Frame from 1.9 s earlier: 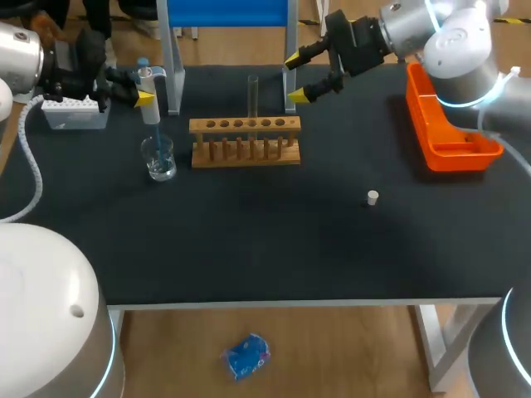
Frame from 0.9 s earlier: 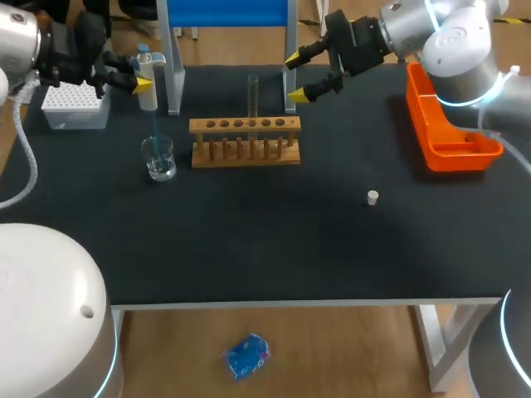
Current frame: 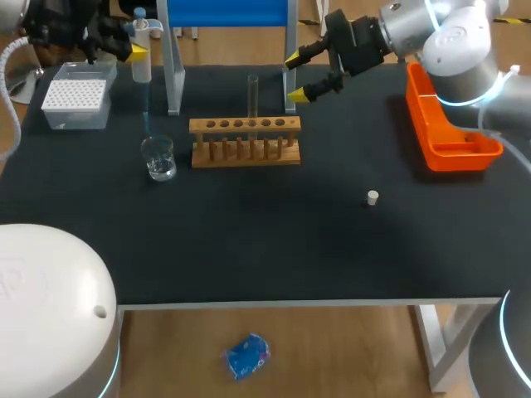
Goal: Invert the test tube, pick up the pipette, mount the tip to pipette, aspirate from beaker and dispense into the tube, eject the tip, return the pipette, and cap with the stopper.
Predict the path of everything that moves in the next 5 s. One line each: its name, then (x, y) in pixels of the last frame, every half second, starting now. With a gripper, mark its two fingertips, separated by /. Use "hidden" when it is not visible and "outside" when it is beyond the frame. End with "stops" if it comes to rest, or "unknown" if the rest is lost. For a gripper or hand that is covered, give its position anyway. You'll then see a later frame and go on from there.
white pipette with blue tip: (143, 63) (142, 60) (152, 48) (166, 36) (180, 28) (196, 21) (228, 14) (244, 14) (255, 15) (254, 16) (250, 18)
robot's left gripper: (145, 42)/(147, 52) (144, 42)/(147, 52) (150, 21)/(153, 30) outside outside outside outside outside outside outside outside

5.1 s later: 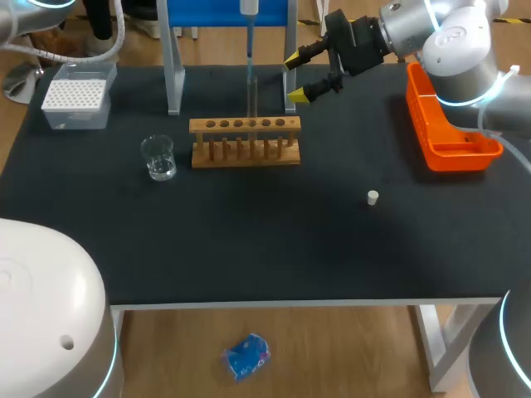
white pipette with blue tip: (249, 18) (252, 18) (255, 19) (252, 21) (251, 23) (251, 25) (252, 27) stops

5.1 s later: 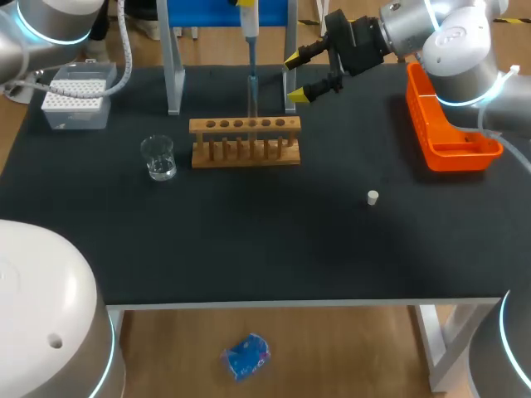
robot's left gripper: outside outside outside outside outside/(259, 3) outside/(258, 7) stops

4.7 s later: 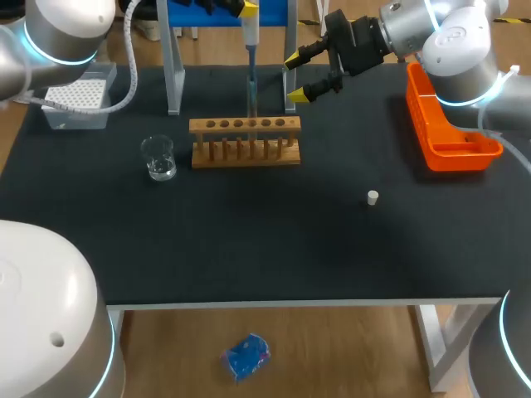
robot's right gripper: (286, 98)/(283, 69) (286, 98)/(283, 69) (286, 98)/(283, 69) (286, 98)/(283, 69) (289, 94)/(287, 65) (304, 60)/(304, 28) (300, 24)/outside (299, 24)/outside outside outside outside

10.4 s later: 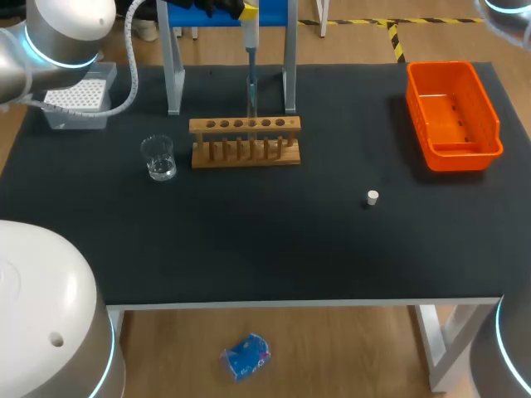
white pipette with blue tip: (251, 37) (251, 37) (251, 37) (251, 37) (251, 37) (251, 37) (251, 37) (251, 36) (251, 33) (250, 29) (249, 25)
robot's left gripper: (253, 3)/(256, 11) (253, 3)/(256, 11) (253, 3)/(256, 11) (253, 3)/(256, 11) (253, 3)/(256, 11) (253, 3)/(256, 11) (253, 3)/(256, 10) (253, 2)/(256, 9) outside/(257, 5) outside outside
robot's right gripper: outside (317, 32)/outside (322, 69)/(320, 36) (307, 96)/(305, 64) (300, 95)/(298, 64) stops

